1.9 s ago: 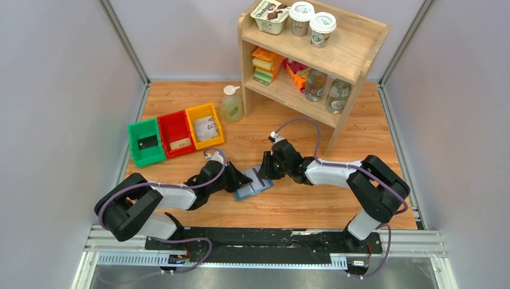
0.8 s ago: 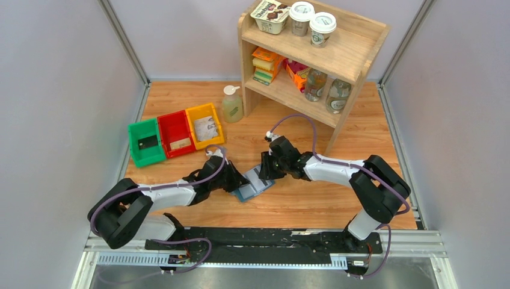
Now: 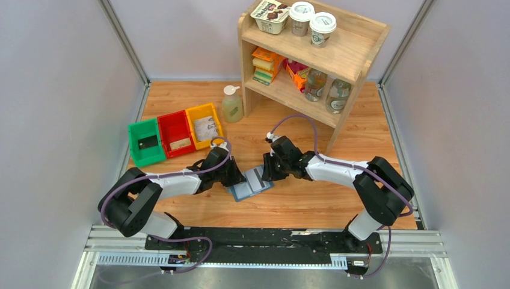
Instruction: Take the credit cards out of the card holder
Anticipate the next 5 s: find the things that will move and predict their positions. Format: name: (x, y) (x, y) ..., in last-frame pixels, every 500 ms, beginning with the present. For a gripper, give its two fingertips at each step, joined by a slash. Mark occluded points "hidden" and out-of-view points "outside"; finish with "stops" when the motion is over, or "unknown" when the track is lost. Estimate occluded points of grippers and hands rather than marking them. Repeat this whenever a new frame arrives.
first grey credit card: (258, 180) (255, 181) (251, 183) (250, 183) (251, 182) (250, 182) (249, 183) (244, 186) (243, 187) (241, 187) (238, 187)
robot's left gripper: (245, 179)/(245, 179) (245, 179)/(245, 179) (239, 183)/(242, 181) (241, 184)/(245, 180) (245, 181)/(246, 180) (245, 181)/(245, 181) (245, 181)/(245, 181) (237, 186)/(237, 186) (235, 189)/(237, 187) (238, 187)/(240, 186) (236, 184)/(236, 184)

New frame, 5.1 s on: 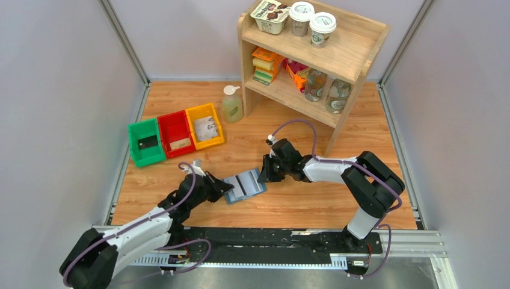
first grey credit card: (236, 187) hidden hidden (202, 125) (205, 127) stops
robot's left gripper: (233, 185)/(233, 185) (221, 179)/(221, 179) (207, 140)/(207, 140) (210, 122)/(210, 122) (208, 124)/(208, 124) (209, 124)/(211, 126) (203, 118)/(209, 123) (208, 155)/(218, 156) (220, 193)/(228, 191) (226, 197)/(228, 196) (226, 196)/(228, 196)
robot's right gripper: (258, 180)/(261, 180) (258, 180)/(261, 180) (256, 179)/(263, 178) (256, 177)/(268, 175) (261, 173)/(277, 170) (266, 175)/(282, 172) (266, 174)/(282, 172) (261, 175)/(272, 173) (249, 181)/(260, 179) (248, 185)/(258, 183) (243, 187)/(255, 184)

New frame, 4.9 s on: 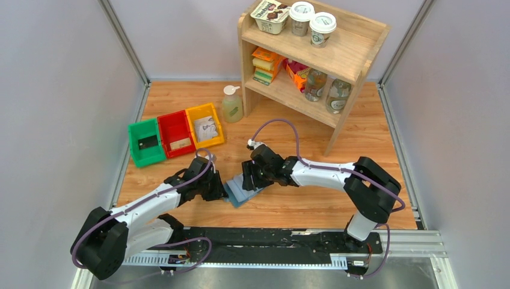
robot's left gripper: (226, 196)/(228, 196) (226, 196)/(228, 196) (221, 195)/(225, 194) (219, 179)/(226, 177) (236, 190)/(239, 189) (238, 186)/(239, 185) (229, 179)/(234, 177) (236, 180)/(241, 177) (238, 186)/(242, 182) (241, 184)/(242, 183) (243, 184)/(244, 182)
robot's right gripper: (243, 187)/(255, 184) (240, 188)/(256, 183) (237, 185)/(256, 178) (251, 174)/(261, 171) (254, 177)/(261, 175) (255, 183)/(260, 181) (254, 184)/(258, 183) stops

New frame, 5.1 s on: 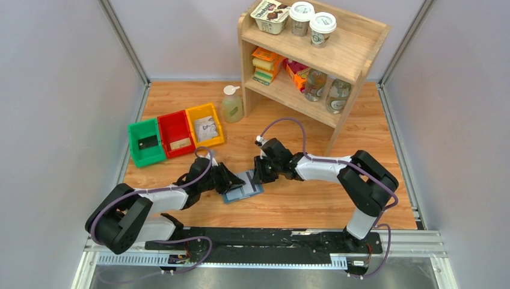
blue card holder: (241, 187) (240, 185) (237, 184) (237, 186) (236, 188) (235, 189) (233, 189) (233, 190) (231, 191) (239, 182) (241, 180)
second grey credit card: (247, 184) (245, 182) (241, 181) (239, 183) (238, 185) (236, 187) (235, 188) (233, 189) (231, 189) (242, 181) (244, 179)
robot's left gripper: (243, 183)/(245, 182) (244, 182)/(244, 182) (240, 180)/(240, 180) (237, 185)/(237, 185) (234, 187)/(234, 187) (234, 187)/(234, 187) (233, 187)/(233, 187) (231, 188)/(231, 188) (229, 190)/(229, 190) (240, 180)/(240, 180) (242, 178)/(242, 178)
robot's right gripper: (252, 183)/(255, 182) (251, 182)/(254, 181) (250, 182)/(252, 181) (250, 181)/(253, 181) (247, 180)/(250, 179) (241, 183)/(243, 183) (243, 183)/(244, 183) (243, 183)/(244, 183) (244, 181)/(244, 181) (255, 175)/(256, 175) (251, 173)/(252, 173)

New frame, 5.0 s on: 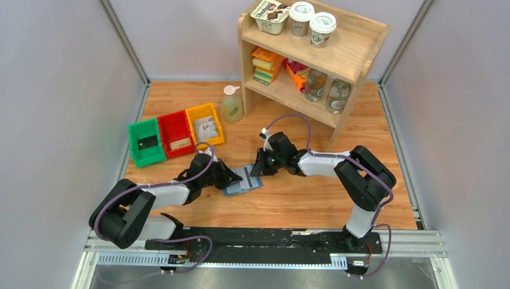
second grey credit card: (244, 179) (241, 181) (239, 182) (239, 182) (239, 182) (234, 183) (233, 184) (232, 184) (222, 186) (206, 152) hidden
robot's left gripper: (241, 178)/(241, 178) (238, 181)/(238, 181) (236, 184)/(236, 183) (235, 185)/(236, 185) (237, 184)/(237, 184) (230, 185)/(230, 185) (229, 187)/(231, 185) (230, 182)/(230, 182) (220, 185)/(220, 185) (206, 144)/(206, 144) (206, 124)/(206, 124)
robot's right gripper: (251, 174)/(252, 174) (249, 177)/(250, 177) (248, 177)/(249, 177) (248, 178)/(248, 178) (248, 177)/(248, 177) (248, 177)/(248, 177) (247, 177)/(248, 177) (247, 177)/(248, 177) (247, 177)/(248, 177) (246, 174)/(252, 174) (250, 165)/(265, 163)

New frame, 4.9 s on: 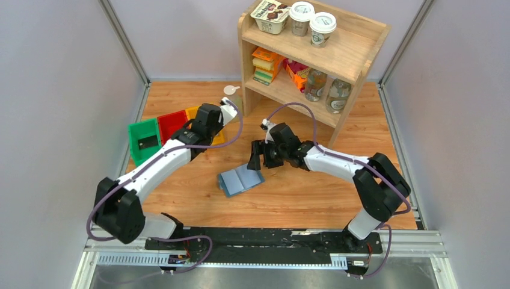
robot's left gripper: (205, 125)/(205, 125) (205, 125)/(205, 125) (204, 127)/(206, 130) (193, 115)/(203, 122) (215, 149)/(230, 149) (223, 182)/(231, 181) (227, 189)/(231, 188) (231, 187)/(234, 186) stops
robot's right gripper: (249, 166)/(263, 164) (265, 167)/(281, 164) (268, 167)/(285, 165) (268, 167)/(284, 165) (255, 166)/(272, 163) (249, 173)/(261, 170) (247, 180)/(257, 177) (241, 184)/(251, 181) (240, 178)/(253, 172) (249, 173)/(266, 168) (251, 177)/(263, 173)

